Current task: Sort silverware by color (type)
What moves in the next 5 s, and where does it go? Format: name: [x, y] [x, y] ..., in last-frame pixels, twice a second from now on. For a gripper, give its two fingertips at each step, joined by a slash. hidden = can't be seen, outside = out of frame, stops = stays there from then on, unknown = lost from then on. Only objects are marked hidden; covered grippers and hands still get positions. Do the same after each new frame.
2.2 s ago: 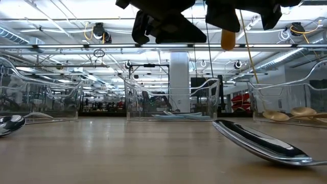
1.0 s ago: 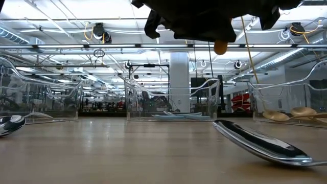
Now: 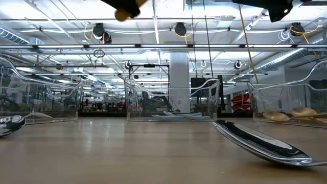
metal spoon with yellow wooden handle: [134, 6] [107, 4] [64, 3] [63, 12] [49, 51] [38, 70] [29, 84] [30, 93] [34, 118] stops
robot's left gripper: [137, 16]/[138, 15] [89, 21]/[89, 21] [63, 3]/[63, 2] [47, 17]/[47, 15] [20, 64]/[21, 63] outside outside outside outside [54, 41]/[57, 34] [71, 25]/[70, 15]

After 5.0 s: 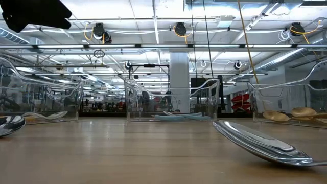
metal spoon with yellow wooden handle: [270, 146] [270, 146] [270, 146] [256, 147] [240, 131] [231, 135] [221, 138] [216, 140] [209, 141] [181, 86] [156, 22]
robot's left gripper: [71, 25]/[70, 15] [72, 15]/[70, 2] [76, 10]/outside [75, 10]/outside [74, 9]/outside [74, 10]/outside [73, 11]/outside [73, 11]/outside [73, 11]/outside [73, 11]/outside [79, 20]/[76, 9]
robot's right gripper: outside outside outside [324, 176]/[312, 165] [228, 136]/[228, 136] [184, 120]/[186, 119] [199, 116]/[202, 113] [198, 151]/[198, 139] [195, 160]/[195, 157] [168, 87]/[170, 87] [130, 2]/[134, 4]

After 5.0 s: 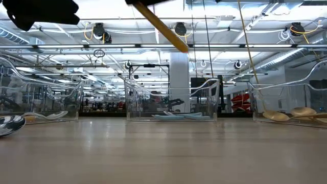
metal spoon with yellow wooden handle: [156, 22] [133, 3] hidden hidden hidden hidden [72, 3] [71, 5] hidden hidden hidden
robot's left gripper: [79, 20]/[76, 9] outside outside outside outside outside outside [88, 7]/[84, 1] outside outside outside
robot's right gripper: [130, 2]/[134, 4] outside outside outside outside outside outside outside outside outside outside

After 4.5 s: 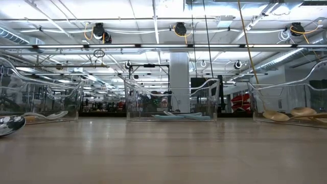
metal spoon with yellow wooden handle: hidden hidden hidden hidden hidden [63, 33] [38, 57] [29, 68] [33, 73] [32, 78] [29, 83]
robot's left gripper: outside outside outside outside outside [40, 46]/[41, 45] outside outside outside outside outside

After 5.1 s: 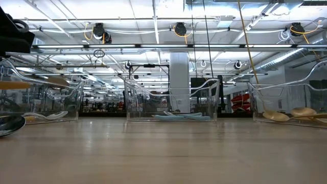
metal spoon with yellow wooden handle: [28, 84] [29, 119] stops
metal spoon with yellow wooden handle: [9, 126] [9, 126] [9, 126] [9, 126] [9, 126] [9, 126] [9, 126] [9, 126] [9, 126] [12, 128] [18, 139]
robot's left gripper: outside outside [56, 36]/[61, 32] [59, 25]/[60, 20] [50, 17]/[48, 8] [50, 14]/[48, 5] [43, 9]/outside [7, 39]/outside outside outside outside
robot's right gripper: outside outside outside outside outside [40, 21]/[61, 34] [39, 32]/[59, 41] outside outside outside outside

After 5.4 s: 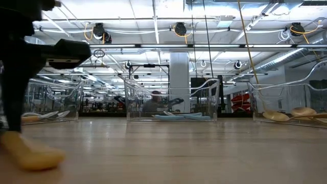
metal spoon with yellow wooden handle: [24, 148] [111, 69] [133, 57] [135, 62] [134, 68] [134, 70] [138, 75] [144, 87] [145, 87] [139, 65] [125, 31]
robot's left gripper: [21, 141]/[18, 142] [87, 82]/[85, 83] [112, 69]/[111, 70] [117, 71]/[117, 71] [116, 72]/[115, 72] [118, 69]/[117, 69] [125, 60]/[122, 62] [133, 69]/[129, 73] [141, 97]/[139, 110] [127, 91]/[127, 91] [126, 46]/[126, 46]
robot's right gripper: outside outside outside/[189, 9] [167, 56]/[177, 50] [166, 68]/[171, 65] [169, 113]/[169, 113] [181, 97]/[181, 97] [181, 97]/[181, 97] [183, 99]/[183, 99] [195, 75]/[196, 73] outside

